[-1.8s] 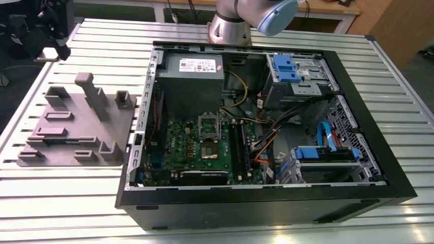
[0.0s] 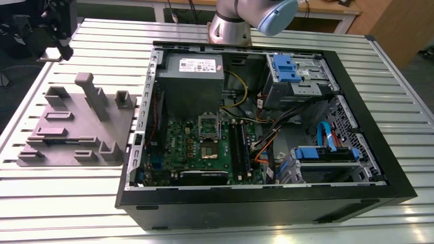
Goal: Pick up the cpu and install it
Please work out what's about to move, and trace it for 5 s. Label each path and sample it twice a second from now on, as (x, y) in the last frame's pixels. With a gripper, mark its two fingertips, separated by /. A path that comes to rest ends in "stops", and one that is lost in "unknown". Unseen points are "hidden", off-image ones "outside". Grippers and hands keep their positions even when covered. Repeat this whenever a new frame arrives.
square silver CPU chip: (51, 54) (55, 54) (59, 55) (63, 55) (68, 55) (70, 55) (70, 56) (71, 56) (72, 57) (74, 57) (76, 57)
gripper: (69, 63)/(46, 63) (70, 63)/(47, 63) (74, 63)/(50, 63) (80, 63)/(57, 63) (84, 63)/(61, 63) (87, 63)/(64, 63) (89, 63)/(66, 63) (88, 64)/(65, 63) (88, 65)/(65, 64) (90, 65)/(67, 64) (93, 65)/(70, 64)

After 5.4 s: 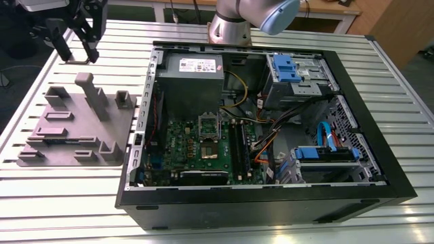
square silver CPU chip: (79, 57) (81, 57) (84, 57) (87, 57) (89, 57) (92, 58) (96, 58) (99, 58) (102, 58) (105, 58) (108, 58)
gripper: (95, 65)/(72, 64) (97, 65)/(74, 64) (99, 65)/(76, 64) (102, 65)/(79, 64) (104, 65)/(81, 64) (108, 65)/(85, 64) (111, 65)/(88, 65) (113, 65)/(90, 65) (116, 65)/(93, 65) (119, 65)/(97, 65) (122, 65)/(100, 65)

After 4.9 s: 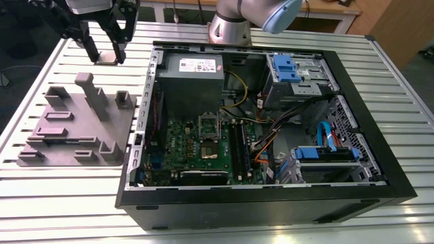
square silver CPU chip: (107, 58) (111, 58) (113, 58) (116, 58) (120, 58) (123, 58) (124, 58) (124, 59) (128, 60) (136, 62) (145, 63)
gripper: (122, 65)/(99, 65) (125, 65)/(102, 65) (128, 65)/(105, 65) (131, 65)/(108, 65) (134, 65)/(111, 65) (137, 65)/(115, 65) (138, 65)/(116, 65) (138, 65)/(116, 65) (138, 67)/(115, 66) (140, 70)/(117, 69) (153, 70)/(131, 70)

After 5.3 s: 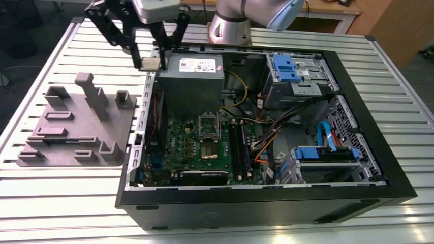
square silver CPU chip: (150, 64) (163, 65) (175, 65) (189, 66) (199, 66) (208, 67) (214, 67) (216, 67) stops
gripper: (162, 70)/(139, 70) (175, 70)/(153, 70) (188, 70)/(166, 70) (200, 70)/(178, 70) (211, 70)/(189, 70) (221, 70)/(199, 70) (227, 70)/(206, 70) stops

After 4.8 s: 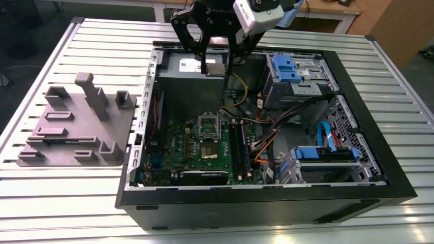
square silver CPU chip: (216, 70) (215, 72) (215, 73) (215, 75) (214, 77) (214, 81) (214, 86) (213, 92) (213, 96) (213, 100) (213, 104)
gripper: (228, 74)/(206, 73) (228, 74)/(206, 74) (228, 74)/(206, 74) (228, 74)/(206, 74) (227, 78)/(205, 77) (226, 84)/(205, 83) (226, 88)/(205, 88) (226, 95)/(205, 95) (225, 99)/(205, 100) (225, 104)/(205, 105) (225, 107)/(204, 108)

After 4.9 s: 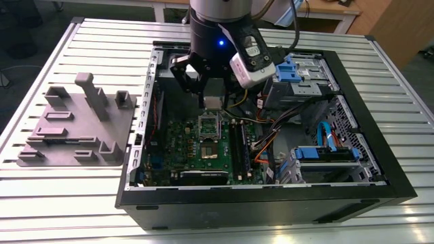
square silver CPU chip: (213, 103) (213, 106) (212, 108) (212, 112) (212, 115) (212, 116) (211, 118) stops
gripper: (225, 106)/(204, 107) (225, 109)/(204, 109) (224, 112)/(204, 112) (224, 114)/(204, 115) (223, 118)/(204, 119) (223, 118)/(204, 119) (223, 122)/(204, 122) stops

